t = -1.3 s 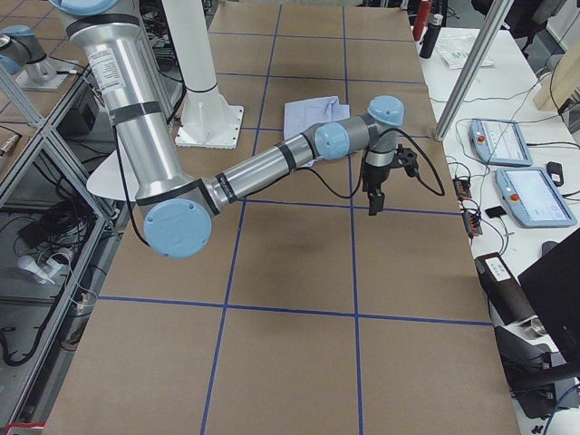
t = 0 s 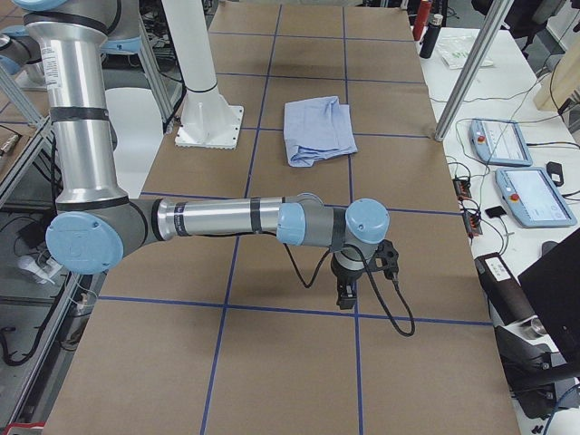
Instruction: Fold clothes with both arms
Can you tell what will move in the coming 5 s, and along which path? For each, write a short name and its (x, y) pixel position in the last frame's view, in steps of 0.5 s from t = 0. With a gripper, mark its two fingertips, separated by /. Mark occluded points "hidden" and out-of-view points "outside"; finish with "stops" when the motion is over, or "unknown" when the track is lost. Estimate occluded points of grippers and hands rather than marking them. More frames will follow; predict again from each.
robot's right gripper: (334, 272)/(339, 304) (333, 272)/(337, 304) (332, 274)/(336, 306) (330, 276)/(334, 308) (326, 280)/(328, 312) (318, 277)/(318, 309) (313, 274)/(310, 306) (313, 274)/(310, 305) (316, 274)/(314, 305) (318, 273)/(313, 304) (318, 269)/(313, 301)

